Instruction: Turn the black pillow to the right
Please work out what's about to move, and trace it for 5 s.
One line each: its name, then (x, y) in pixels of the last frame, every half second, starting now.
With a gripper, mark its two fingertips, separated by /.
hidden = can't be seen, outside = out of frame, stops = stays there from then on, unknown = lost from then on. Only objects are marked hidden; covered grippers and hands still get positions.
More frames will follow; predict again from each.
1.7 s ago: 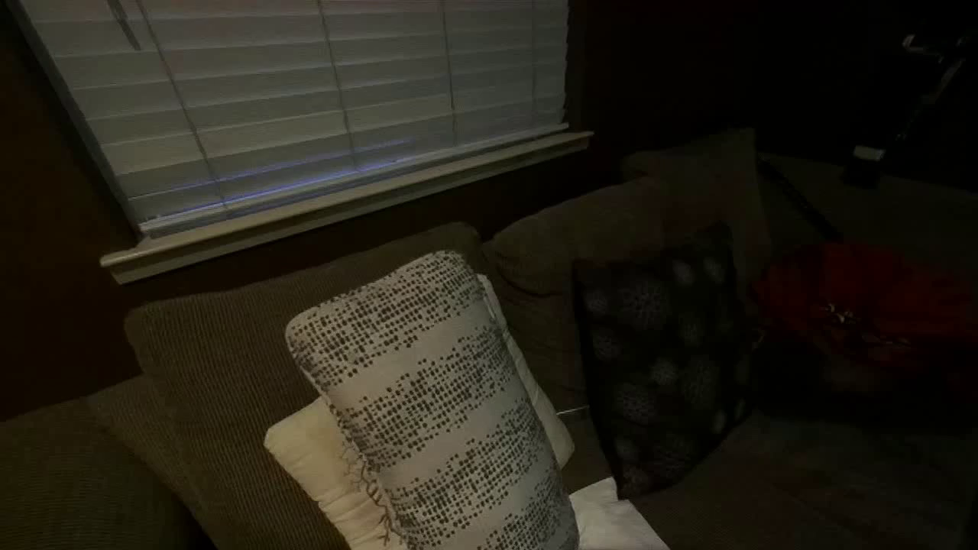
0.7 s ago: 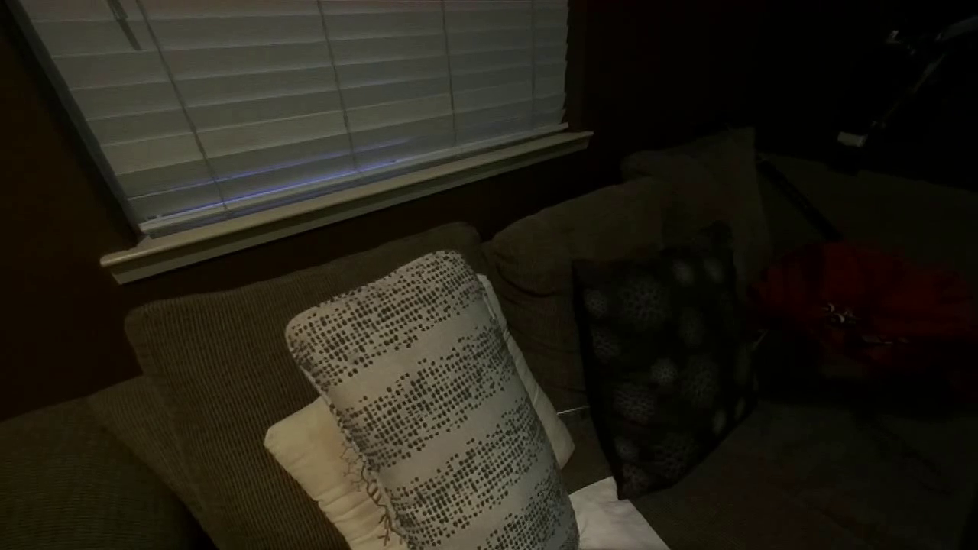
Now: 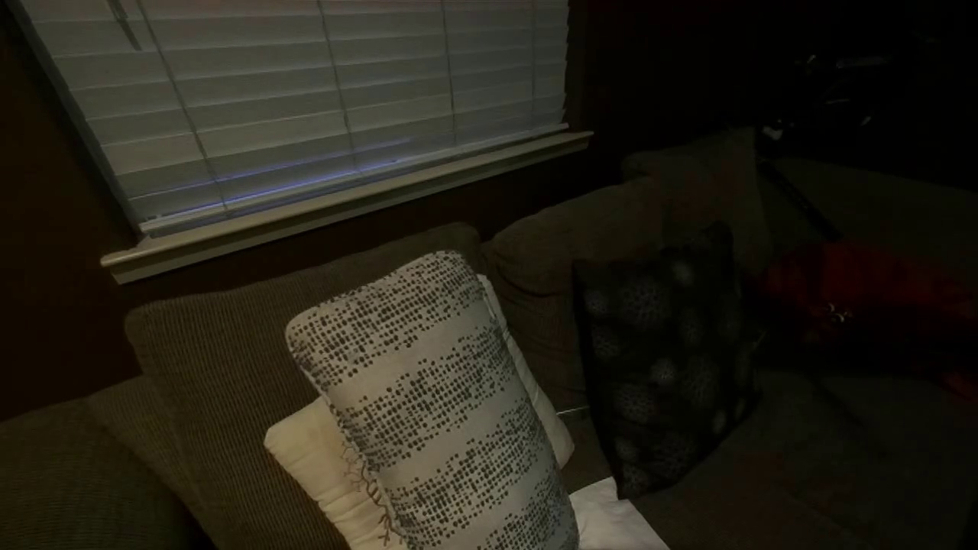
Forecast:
black floral pillow: (666, 357) (666, 357) (666, 357) (666, 357) (666, 357) (667, 358) (667, 359) (668, 360) (666, 364) (661, 369) (666, 380)
black robot gripper: (763, 159)/(840, 174) (729, 183)/(800, 188) (695, 207)/(760, 202) (673, 231)/(733, 222) (673, 241)/(734, 231) (675, 249)/(729, 242) (675, 258)/(713, 262) (675, 267)/(697, 281) (660, 275)/(673, 291) (651, 283)/(658, 292) (665, 290)/(672, 296)

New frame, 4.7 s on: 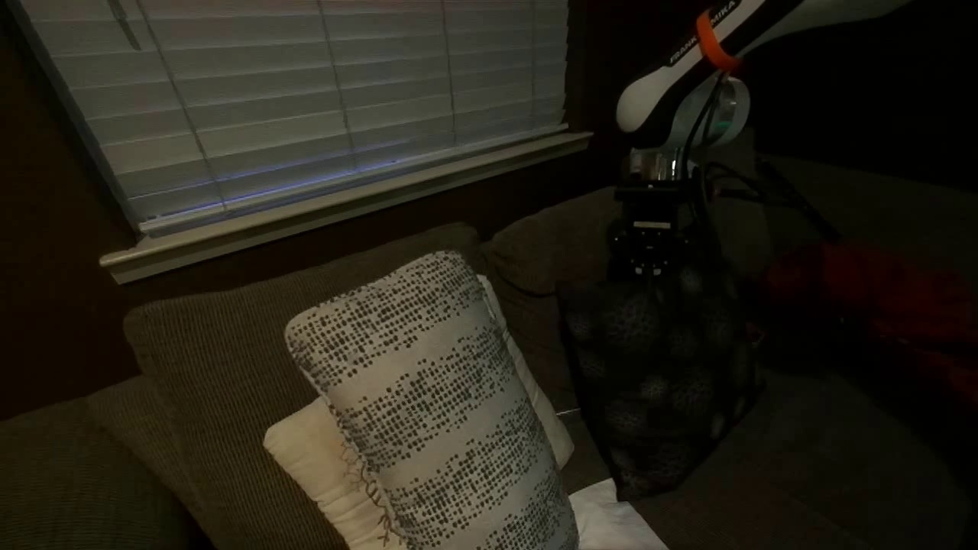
black floral pillow: (659, 371) (670, 384) (682, 396) (693, 408) (709, 405) (723, 401) (730, 386) (734, 371) (756, 370) (768, 379) (771, 386)
white paper sheet: (608, 524) hidden hidden hidden hidden hidden (587, 536) stops
black robot gripper: (649, 286)/(656, 292) (673, 292)/(680, 298) (697, 298)/(705, 304) (721, 303)/(728, 310) (736, 295)/(744, 301) (751, 286)/(758, 293) (758, 274)/(765, 280) (756, 252)/(763, 259) (764, 246)/(772, 254) (781, 256)/(788, 264) (782, 268)/(790, 276)

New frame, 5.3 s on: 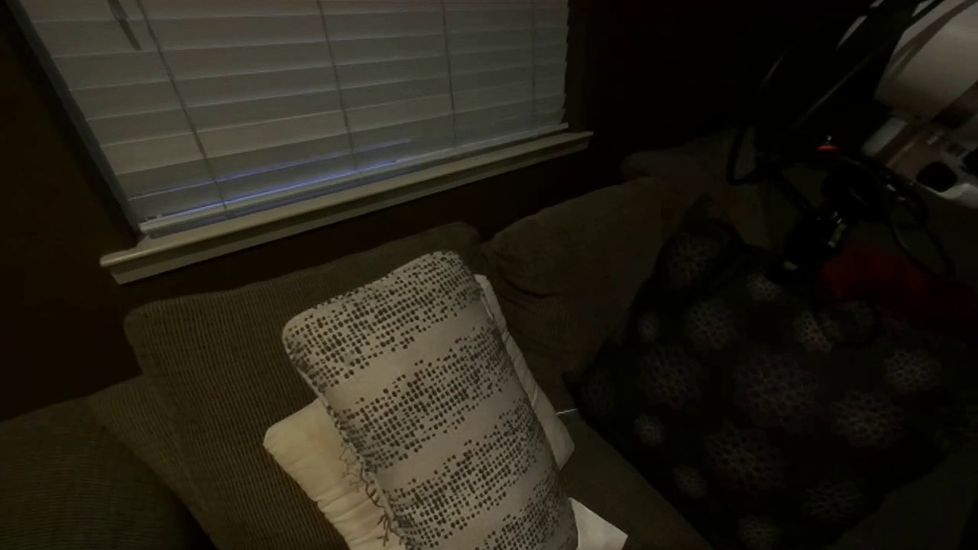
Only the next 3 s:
black floral pillow: (769, 390) (757, 398) (744, 407) stops
black robot gripper: (773, 277)/(782, 284) (766, 284)/(789, 299) (759, 291)/(796, 313) (776, 307)/(840, 329) (795, 295)/(876, 313) (789, 269)/(879, 285) (773, 254)/(868, 269)

